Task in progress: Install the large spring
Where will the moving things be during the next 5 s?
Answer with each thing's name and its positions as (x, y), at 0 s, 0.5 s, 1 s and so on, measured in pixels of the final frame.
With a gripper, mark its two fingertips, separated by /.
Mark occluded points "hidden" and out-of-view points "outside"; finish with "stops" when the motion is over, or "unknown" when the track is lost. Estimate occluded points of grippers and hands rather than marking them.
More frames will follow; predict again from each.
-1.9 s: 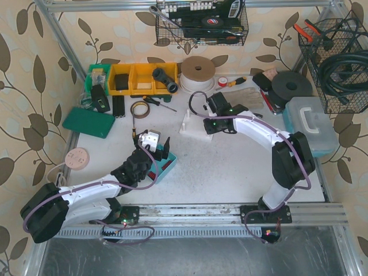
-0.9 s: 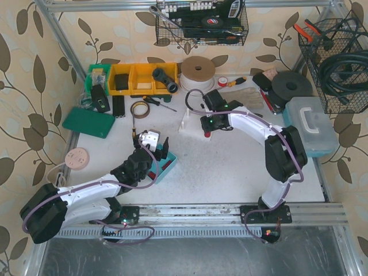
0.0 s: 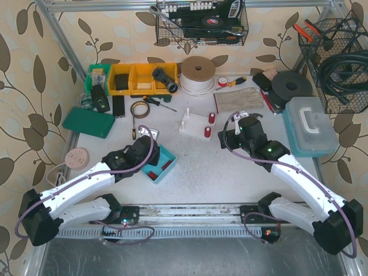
robot's left gripper: (149, 146)/(159, 149) (157, 156)/(164, 158) (160, 162)/(168, 165) (155, 157)/(163, 160) (156, 152)/(164, 155) (156, 159)/(164, 162) (160, 155)/(167, 160) (157, 152)/(164, 157) (158, 155)/(165, 160) stops

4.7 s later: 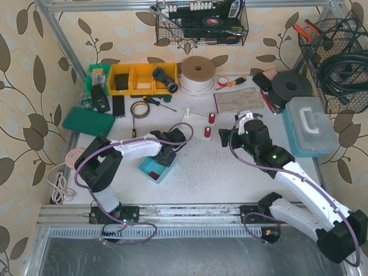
red coil spring: hidden hidden hidden (180, 138) (193, 136) (195, 139) (196, 139) (193, 141) (191, 145) (190, 149) (189, 149)
robot's left gripper: (159, 157)/(164, 161) (159, 154)/(165, 157) (160, 140)/(167, 142) (181, 134)/(186, 135) (192, 135)/(196, 136) (195, 138)/(199, 139) (196, 137)/(200, 138) (182, 137)/(192, 140) (173, 137)/(185, 141) (179, 140)/(188, 143) (181, 142)/(192, 145)
robot's right gripper: (220, 130)/(242, 126) (218, 132)/(239, 127) (208, 136)/(225, 128) (192, 148)/(202, 138) (187, 148)/(195, 139) (191, 147)/(199, 139) (192, 144)/(197, 139) (190, 146)/(194, 140) (188, 149)/(192, 143) (186, 153)/(190, 146) (186, 154)/(189, 147)

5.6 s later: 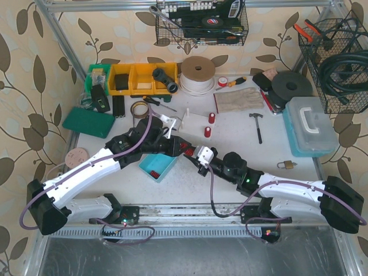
red coil spring: (188, 150) (178, 143) hidden hidden hidden hidden hidden hidden (187, 113) stops
robot's left gripper: (184, 144)/(189, 145) (174, 137)/(180, 138) (173, 114)/(179, 115) (179, 106)/(185, 108) (184, 101)/(189, 103) (186, 105)/(191, 107) (186, 108)/(191, 110) (182, 104)/(195, 109) (166, 122)/(173, 124) (160, 151)/(165, 153) (162, 160)/(171, 162)
robot's right gripper: (185, 154)/(189, 148) (182, 152)/(198, 134) (212, 130)/(235, 125) (220, 131)/(244, 128) (221, 131)/(244, 128) (221, 131)/(244, 128) (221, 131)/(244, 128) (221, 131)/(244, 128) (220, 131)/(243, 128) (208, 137)/(228, 130) (206, 138)/(225, 131)

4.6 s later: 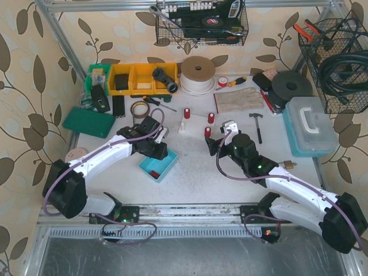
robot's left gripper: (160, 153)/(167, 155) (161, 160)/(170, 163) (155, 157)/(163, 160) (155, 158)/(164, 160) (155, 157)/(162, 158) (158, 156)/(166, 157) (150, 152)/(158, 154) (151, 152)/(158, 155) (154, 152)/(161, 155) (156, 143)/(165, 140) (155, 159)/(159, 153)
robot's right gripper: (207, 138)/(226, 131) (206, 138)/(225, 131) (208, 138)/(227, 132) (201, 142)/(217, 134) (196, 148)/(210, 139) (206, 145)/(223, 136) (217, 144)/(236, 138) (224, 143)/(245, 139) (225, 149)/(246, 144) (227, 150)/(247, 143) (230, 152)/(250, 145)

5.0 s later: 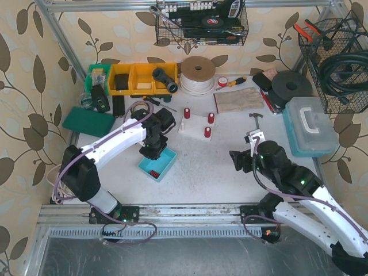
red coil spring: (155, 174) (155, 174) (155, 174) (156, 173) (160, 169) (163, 167) (163, 167) (164, 167) (164, 167) (163, 169) (162, 170)
robot's left gripper: (155, 159)/(159, 153) (156, 164)/(160, 157) (153, 171)/(159, 164) (155, 175)/(162, 166) (159, 162)/(166, 154) (155, 162)/(164, 155) (156, 160)/(165, 159) (158, 162)/(167, 163) (160, 165)/(169, 167) (162, 165)/(169, 167) (157, 167)/(167, 168)

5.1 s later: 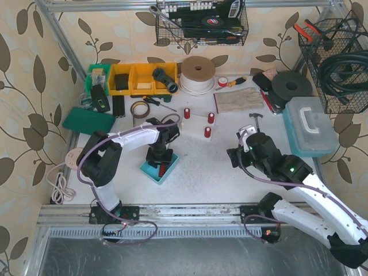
red coil spring: (162, 171) (163, 164) (163, 157) (165, 144) (171, 129) (174, 128) (175, 128) (176, 129) (178, 130) (180, 129) (176, 117)
robot's left gripper: (157, 168)/(167, 169) (161, 168)/(168, 169) (164, 154)/(170, 155) (163, 140)/(170, 140) (167, 121)/(174, 120) (170, 121)/(176, 119) (170, 124)/(176, 122) (172, 129)/(179, 126) (175, 131)/(183, 128) (175, 131)/(181, 128) (171, 117)/(178, 116)
robot's right gripper: (228, 151)/(248, 143) (229, 150)/(250, 143) (229, 150)/(249, 143) (204, 146)/(219, 139) (174, 135)/(187, 129) (167, 130)/(176, 123) (173, 130)/(175, 126) (175, 134)/(177, 128) (176, 133)/(179, 128) (177, 140)/(185, 124) (209, 148)/(229, 135)

